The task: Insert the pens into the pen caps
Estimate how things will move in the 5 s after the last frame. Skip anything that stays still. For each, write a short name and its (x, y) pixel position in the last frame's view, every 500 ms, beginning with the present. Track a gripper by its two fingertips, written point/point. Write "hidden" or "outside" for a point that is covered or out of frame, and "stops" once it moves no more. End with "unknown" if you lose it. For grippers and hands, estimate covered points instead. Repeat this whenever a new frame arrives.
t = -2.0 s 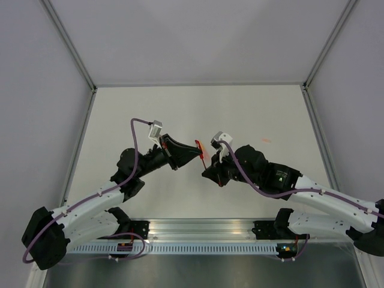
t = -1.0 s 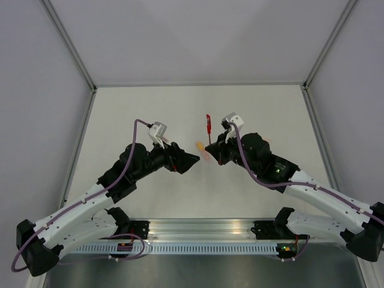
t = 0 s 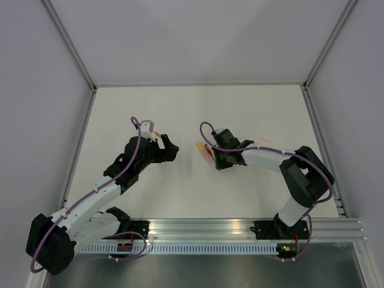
slim orange pen: (160, 136) (160, 136) (160, 136) (160, 136) (160, 136) (160, 137) (159, 139) (180, 143) (206, 151) (214, 154) (211, 156)
robot's left gripper: (160, 148)/(177, 148) (159, 148)/(176, 147) (156, 149)/(173, 147) (157, 138)/(169, 129) (161, 147)/(169, 139) (158, 145)/(164, 140) (160, 144)/(160, 144) (176, 153)/(176, 153) (210, 161)/(210, 161) (213, 161)/(213, 161) (214, 162)/(215, 162)
robot's right gripper: (217, 167)/(220, 166) (217, 154)/(221, 153) (238, 123)/(244, 124) (233, 147)/(238, 148) (231, 138)/(235, 138) (231, 140)/(235, 140) (230, 140)/(235, 141) (224, 143)/(230, 143) (215, 144)/(221, 143) (211, 146)/(212, 146) (209, 150)/(209, 150)

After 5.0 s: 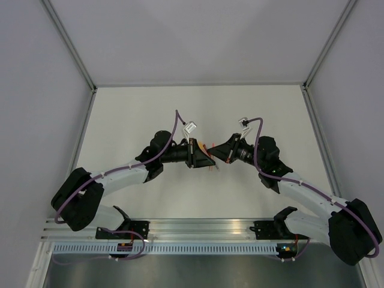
slim orange pen: (211, 157) (208, 157) (184, 152) (178, 150) (178, 150) (179, 150) (179, 151) (196, 164) (203, 170) stops
small translucent pink pen cap: hidden hidden hidden (266, 141) (266, 140) (265, 139) (264, 138) (228, 124) (216, 139) (209, 144) (205, 149)
robot's left gripper: (214, 162)/(215, 163) (213, 163)/(213, 163) (187, 156)/(187, 156) (181, 153)/(181, 153) (180, 154)/(180, 154) (180, 154)/(180, 154) (182, 154)/(182, 154) (199, 169)/(199, 169) (205, 175)/(205, 175) stops
robot's right gripper: (209, 150)/(209, 150) (206, 150)/(213, 149) (228, 129)/(236, 134) (266, 134)/(269, 139) (272, 141)/(273, 145) (268, 139)/(270, 143) (266, 139)/(266, 139) (230, 120)/(230, 120) (217, 137)/(217, 137) (210, 142)/(210, 142) (206, 146)/(206, 146)

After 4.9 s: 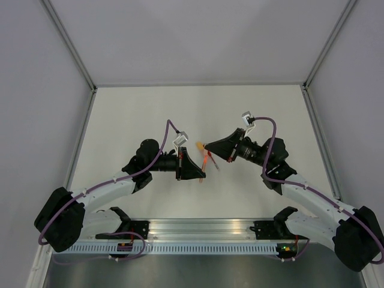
slim orange pen: (203, 169) (201, 168) (197, 167) (194, 171) (192, 174) (191, 176) (188, 172) (185, 156) (188, 155) (190, 159) (194, 161)
small translucent pink pen cap: (205, 148) (202, 151) (197, 154) (191, 158) (191, 162) (190, 163) (187, 160) (180, 144) (186, 144) (188, 149) (192, 152)
robot's left gripper: (206, 175)/(206, 175) (204, 172)/(204, 172) (199, 171)/(199, 171) (196, 174)/(196, 174) (195, 178)/(195, 178) (193, 178)/(193, 178) (190, 169)/(190, 169) (188, 160)/(188, 160) (191, 161)/(191, 161) (190, 166)/(190, 166) (184, 166)/(189, 165)
robot's right gripper: (206, 146)/(206, 146) (203, 149)/(203, 149) (195, 151)/(195, 151) (190, 156)/(190, 156) (191, 161)/(191, 161) (189, 162)/(189, 162) (188, 175)/(188, 175) (192, 188)/(192, 188) (220, 151)/(220, 151) (229, 154)/(230, 153) (226, 155)/(228, 155)

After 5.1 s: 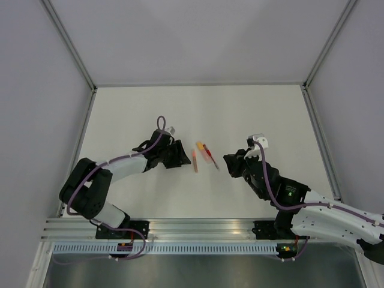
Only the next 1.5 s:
robot's left gripper: (182, 165)/(190, 162) (169, 151)/(184, 151) (166, 148)/(180, 151) (167, 147)/(181, 151)
robot's right gripper: (225, 156)/(227, 155) (212, 161)/(229, 157) (211, 161)/(231, 156) (213, 159)/(233, 155)

